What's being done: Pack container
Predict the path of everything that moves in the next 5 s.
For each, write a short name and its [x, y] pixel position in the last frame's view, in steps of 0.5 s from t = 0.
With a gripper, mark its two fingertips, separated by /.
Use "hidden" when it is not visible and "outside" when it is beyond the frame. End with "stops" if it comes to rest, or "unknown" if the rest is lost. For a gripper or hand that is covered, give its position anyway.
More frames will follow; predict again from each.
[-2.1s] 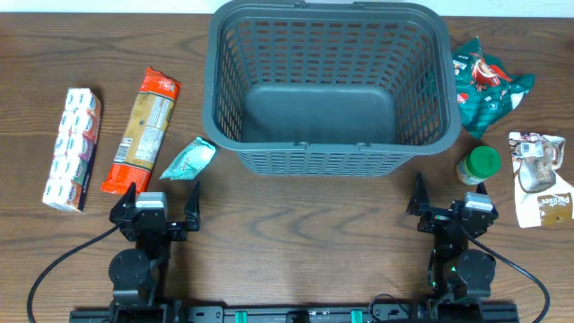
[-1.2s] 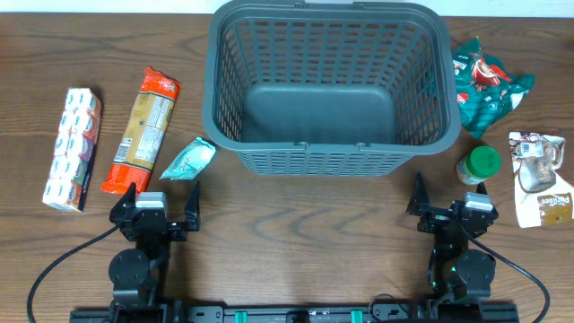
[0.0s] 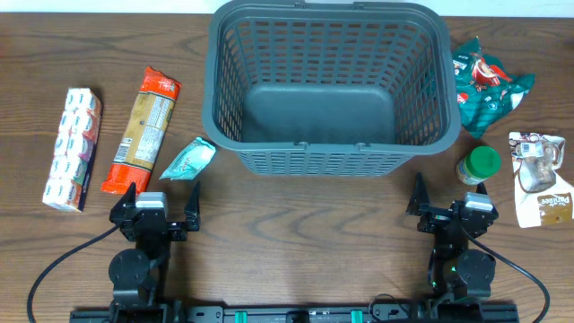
robot's right gripper: [425, 176]/[473, 184] [427, 176]/[475, 186] [493, 108]/[558, 127] [539, 46]/outside [523, 67]/outside [513, 81]/[560, 93] [495, 96]/[538, 104] [495, 107]/[536, 127] [465, 140]/[502, 161] [454, 160]/[490, 182] [453, 161]/[489, 183]

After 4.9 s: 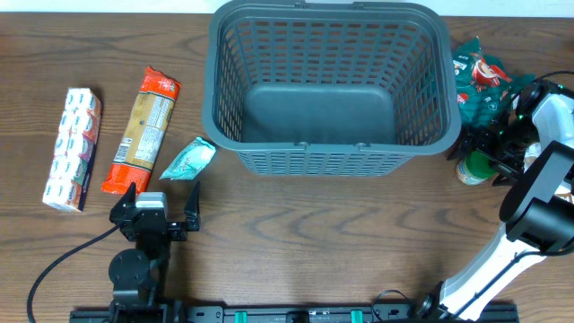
green-lidded jar: [478, 166] [478, 166] [478, 166] [496, 150] [515, 134] [479, 116] [430, 97] [390, 86] [385, 101] [379, 117] [375, 129]
robot's right gripper: [453, 161]/[489, 183] [454, 162]/[487, 183] [457, 164]/[485, 181] [465, 165]/[480, 174] [492, 136]/[510, 147] [531, 62]/[559, 71] [390, 66]/[415, 64] [384, 83]/[404, 82] [371, 96]/[391, 95] [365, 118]/[384, 116] [364, 130]/[382, 128]

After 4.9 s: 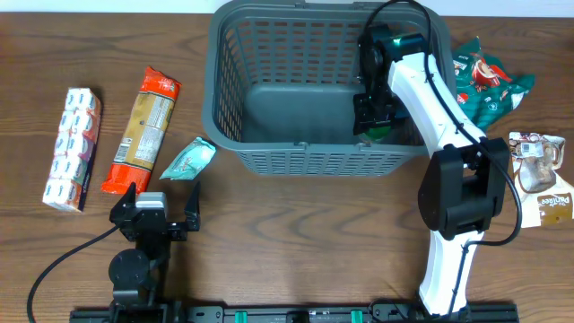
robot's right gripper: [364, 131]/[382, 129] [355, 131]/[391, 128] [356, 118]/[397, 113] [401, 50]/[457, 51] outside outside [563, 157]/outside [530, 141]/outside [516, 170]/[563, 177] [525, 165]/[571, 178] [531, 177]/[553, 187]

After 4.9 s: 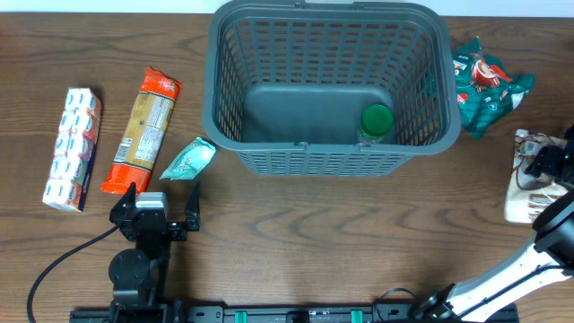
white and brown snack pouch: [536, 178] [535, 147] [540, 103] [457, 69] [363, 85] [324, 99] [311, 108] [302, 114] stops
robot's right gripper: [534, 174]/[563, 187] [524, 174]/[525, 174] [567, 83]/[569, 83] [463, 44]/[464, 44] [356, 84]/[357, 83] [319, 101]/[320, 100] [298, 111]/[333, 82] [378, 52]/[433, 39] [492, 39]/[563, 45] [510, 29]/[569, 46] [499, 19]/[551, 34]

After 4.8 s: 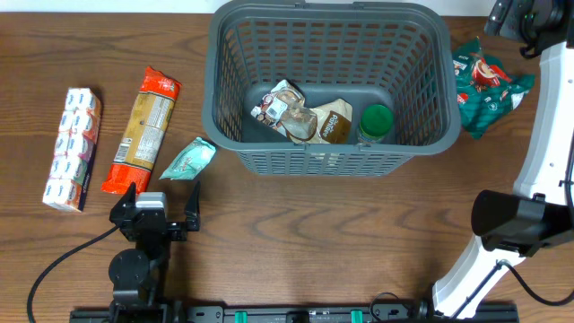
dark green coffee bag: [485, 88] [484, 89] [483, 90] [480, 93] [480, 95] [483, 95] [483, 95] [482, 95] [479, 96] [475, 96] [474, 95]
robot's right gripper: [503, 17]/[558, 33] [493, 47]/[542, 59] [468, 84]/[509, 92] [451, 108]/[489, 117] [447, 119]/[485, 131] [492, 45]/[542, 50] [494, 63]/[544, 50] [464, 104]/[501, 95] [455, 109]/[487, 103] [466, 107]/[466, 107] [468, 105]/[468, 105]

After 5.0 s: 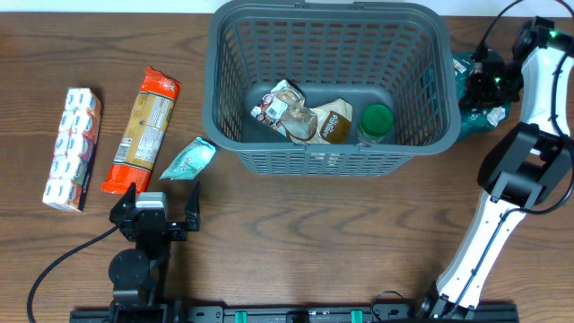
white and brown snack pouch: [302, 114] [302, 114] [302, 114] [302, 114] [302, 114] [302, 114] [308, 114] [316, 113] stops
dark green coffee bag: [474, 95] [472, 68] [471, 40] [383, 60] [296, 79] [292, 91] [293, 99] [293, 108] stops
robot's right gripper: [468, 105]/[468, 105] [560, 39]/[560, 39] [490, 37]/[490, 37] [361, 69]/[361, 69] [316, 92]/[316, 92] [309, 106]/[309, 106] [298, 116]/[316, 95] [305, 72]/[348, 43] [548, 32]/outside [554, 30]/outside [554, 30]/outside

